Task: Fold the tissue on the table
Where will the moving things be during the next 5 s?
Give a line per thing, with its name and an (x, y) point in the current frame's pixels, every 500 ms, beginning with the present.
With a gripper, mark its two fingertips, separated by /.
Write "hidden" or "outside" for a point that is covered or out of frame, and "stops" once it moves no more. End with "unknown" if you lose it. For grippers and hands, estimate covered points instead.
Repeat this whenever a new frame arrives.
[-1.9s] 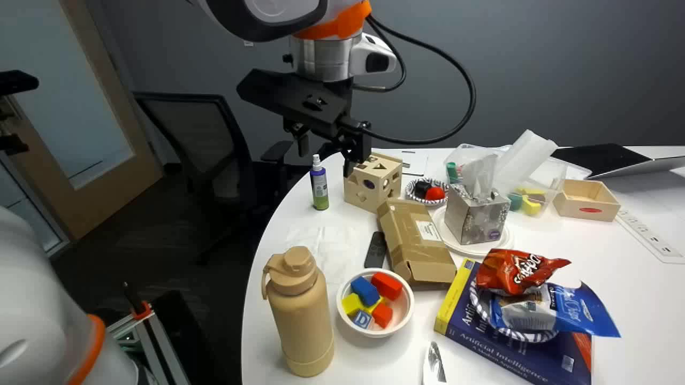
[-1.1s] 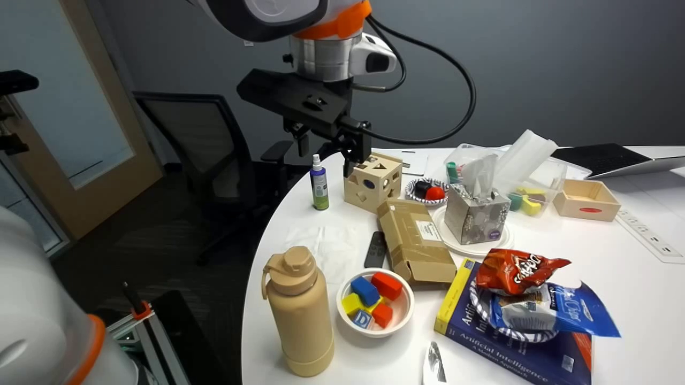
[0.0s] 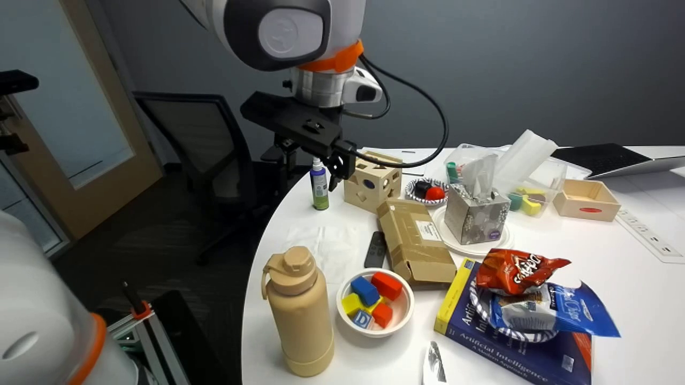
gripper: (332, 189)/(293, 171) (318, 204)/(284, 188) (333, 213)/(301, 200) (344, 229)/(314, 217) (351, 239)/(322, 227) (352, 245)/(323, 235) (357, 245)/(328, 236) (358, 247)/(329, 238) (352, 247)/(338, 243) (345, 243)/(342, 242) (348, 237)/(345, 236)

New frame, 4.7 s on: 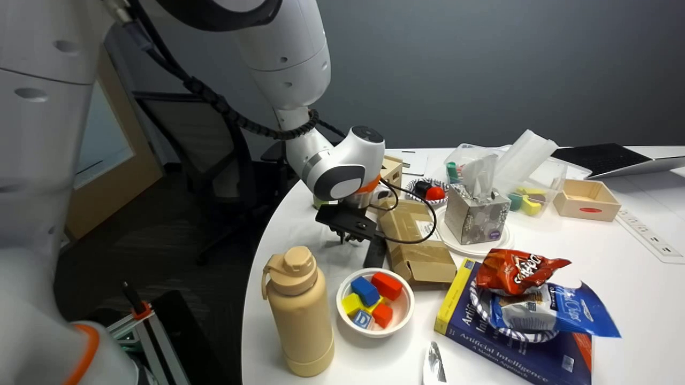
white tissue: (325, 249) (331, 247) (337, 244) (342, 243) (334, 242) (328, 244) (328, 246) (323, 248) (312, 252) (306, 255) (305, 257)
gripper: (346, 242)/(343, 241) (349, 233)/(346, 232) (358, 220)/(355, 220) (363, 215)/(360, 214) (344, 213)/(341, 213) (328, 217)/(325, 216) (330, 222)/(327, 222) (323, 224)/(321, 224) (312, 226)/(309, 227) (305, 235)/(295, 237) (296, 244)/(269, 242)

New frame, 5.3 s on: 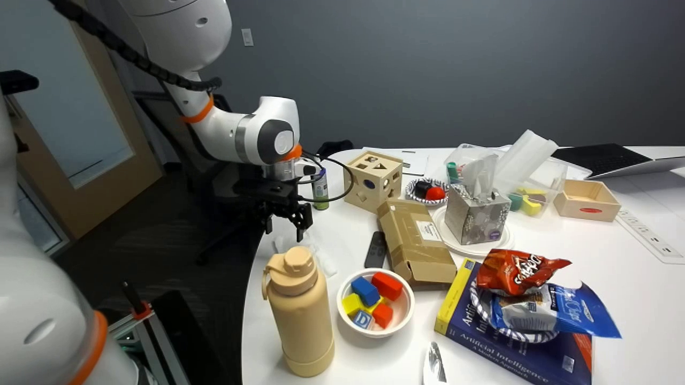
gripper: (299, 240)/(271, 233) (320, 248)/(291, 235) (332, 261)/(302, 247) (336, 268)/(305, 254) (343, 270)/(313, 256) (342, 272)/(316, 260) (333, 270)/(325, 266) (330, 267)/(328, 266) (335, 260)/(333, 259) (336, 250)/(335, 249) (325, 237)/(323, 237)

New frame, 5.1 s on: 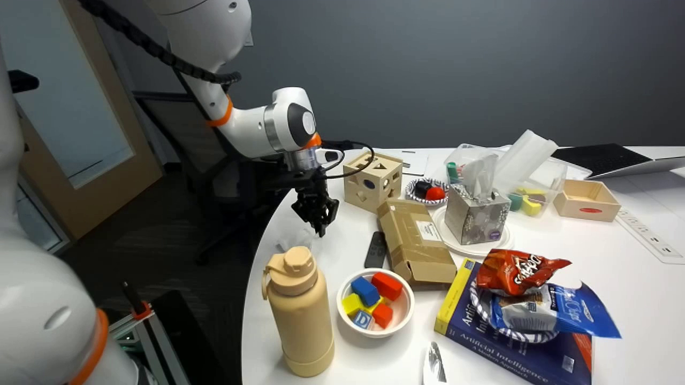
white tissue: (300, 249) (299, 246) (299, 246) (306, 248) (314, 249) (314, 252) (314, 250) (313, 248) (310, 249) (305, 250) (301, 250)
gripper: (324, 236)/(322, 236) (317, 226)/(315, 226) (316, 225)/(315, 226) (328, 231)/(327, 232) (334, 229)/(332, 230) (322, 234)/(320, 236) (317, 231)/(316, 232) (318, 229)/(316, 230) (310, 231)/(308, 232) (299, 229)/(298, 229) (292, 235)/(290, 236)

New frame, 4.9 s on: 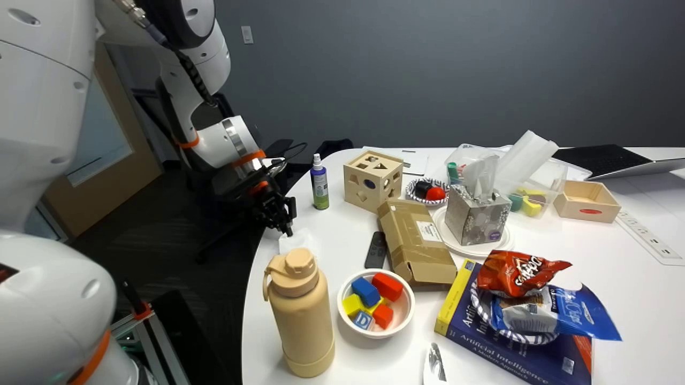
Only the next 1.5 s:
gripper: (293, 234)/(291, 235) (292, 232)/(277, 237) (300, 221)/(272, 224) (307, 212)/(278, 208)

